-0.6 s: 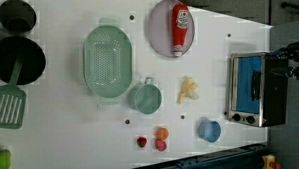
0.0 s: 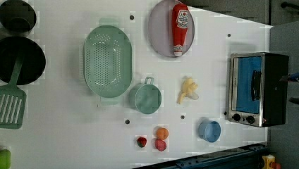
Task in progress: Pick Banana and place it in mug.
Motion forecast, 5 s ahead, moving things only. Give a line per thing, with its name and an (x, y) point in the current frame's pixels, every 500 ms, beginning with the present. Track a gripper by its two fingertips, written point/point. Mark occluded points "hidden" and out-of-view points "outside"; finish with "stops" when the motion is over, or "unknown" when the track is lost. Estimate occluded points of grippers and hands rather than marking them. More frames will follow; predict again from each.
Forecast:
peeled yellow toy banana: (188, 90) (188, 90) (188, 90) (188, 91) (189, 90) (190, 89) (212, 87) (244, 78) (214, 85) (182, 93) (152, 100)
black robot gripper: (280, 79)/(289, 100) (240, 80)/(253, 94) (206, 83)/(222, 89) (191, 88)/(204, 91) (188, 88)/(196, 91) (189, 87)/(193, 88) (211, 85)/(215, 86) (245, 76)/(249, 77) (215, 82)/(219, 84) (183, 89)/(186, 91) (153, 95)/(158, 98)

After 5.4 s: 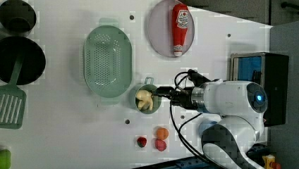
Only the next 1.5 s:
black robot gripper: (152, 92)/(170, 103) (174, 80)/(191, 92) (245, 68)/(258, 88) (283, 71)/(294, 94)

